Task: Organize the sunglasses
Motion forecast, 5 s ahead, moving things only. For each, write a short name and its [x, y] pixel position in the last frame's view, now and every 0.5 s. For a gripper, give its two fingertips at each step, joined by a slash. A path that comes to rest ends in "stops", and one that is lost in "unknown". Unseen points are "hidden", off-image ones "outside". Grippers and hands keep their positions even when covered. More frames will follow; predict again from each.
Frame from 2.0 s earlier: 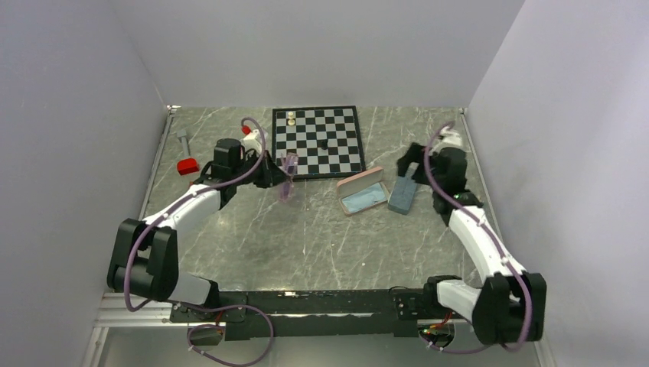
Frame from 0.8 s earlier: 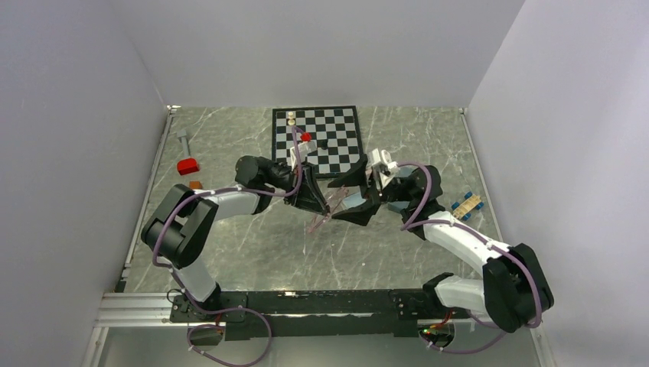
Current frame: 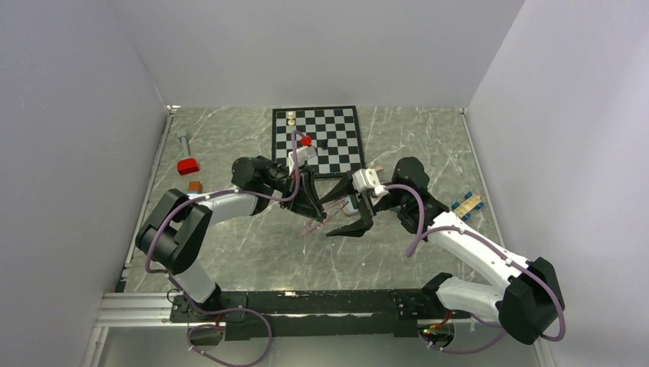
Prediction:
pink sunglasses with purple lenses: [323, 217] [322, 219] [323, 216] [325, 195] [326, 171] [331, 156] [323, 151] [322, 153] [318, 153] [317, 160] [316, 166]
robot's left gripper: [325, 219]/[324, 220] [326, 222]/[325, 224] [332, 209]/[316, 226] [282, 123]/[308, 121] [244, 167]/[272, 167] [283, 162]/[299, 172] [309, 147]/[317, 158] [317, 148]/[318, 150] [315, 150]/[315, 151] [312, 158]/[313, 159] [310, 166]/[312, 167]
robot's right gripper: [326, 233]/[317, 203] [323, 221]/[321, 213] [322, 215]/[321, 210] [323, 204]/[323, 199] [330, 166]/[333, 163] [347, 149]/[350, 148] [339, 146]/[340, 146] [337, 148]/[337, 148] [329, 148]/[333, 148] [324, 164]/[343, 156] [331, 177]/[346, 152]

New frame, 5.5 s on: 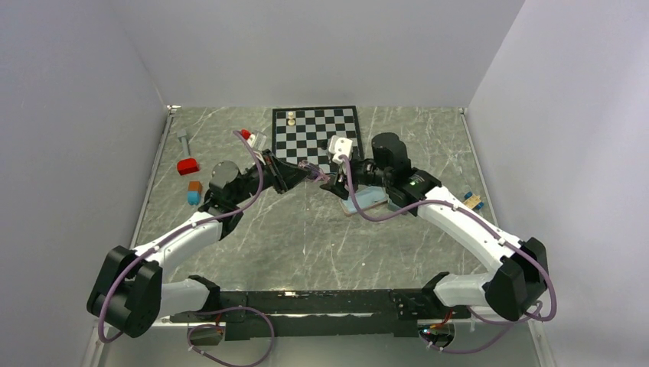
pink sunglasses with purple lenses: [314, 172] hidden hidden hidden [362, 201] stops
robot's left gripper: [309, 170]/[311, 171] [310, 170]/[312, 171] [300, 172]/[314, 182] [276, 171]/[297, 177] [276, 175]/[297, 179] [275, 175]/[297, 179] [275, 173]/[297, 177] [273, 172]/[296, 176] [273, 172]/[296, 176] [289, 194]/[310, 198] [323, 211]/[340, 214]
robot's right gripper: [320, 186]/[326, 164] [317, 180]/[319, 173] [325, 176]/[325, 168] [358, 189]/[355, 183] [365, 198]/[362, 192] [364, 198]/[361, 193] [364, 202]/[361, 194] [365, 205]/[360, 193] [366, 197]/[360, 182] [362, 168]/[363, 153] [357, 153]/[368, 145]

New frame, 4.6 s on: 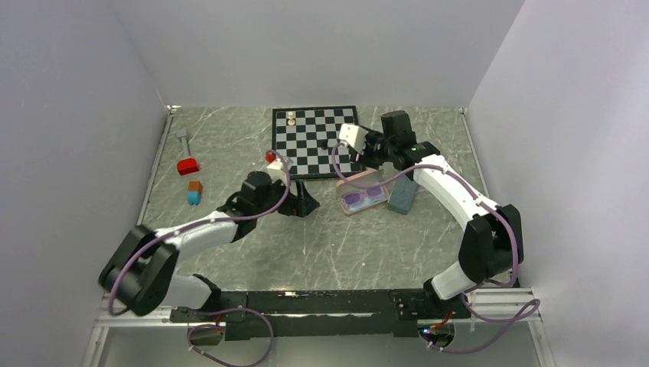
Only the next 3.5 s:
pink glasses case: [363, 192] [363, 192] [363, 192] [367, 195] [368, 199] [369, 202] stops
robot's left gripper: [299, 199]/[319, 204] [328, 208]/[345, 212] [338, 211]/[349, 214] [342, 211]/[348, 212] [344, 212]/[347, 213] [330, 206]/[344, 208] [269, 161]/[296, 159] [214, 174]/[241, 163]
robot's right gripper: [360, 158]/[364, 143] [358, 154]/[369, 148] [362, 164]/[373, 162] [364, 175]/[374, 173] [363, 197]/[373, 197] [363, 194]/[376, 196] [389, 153]/[415, 164] [420, 152]/[447, 169]

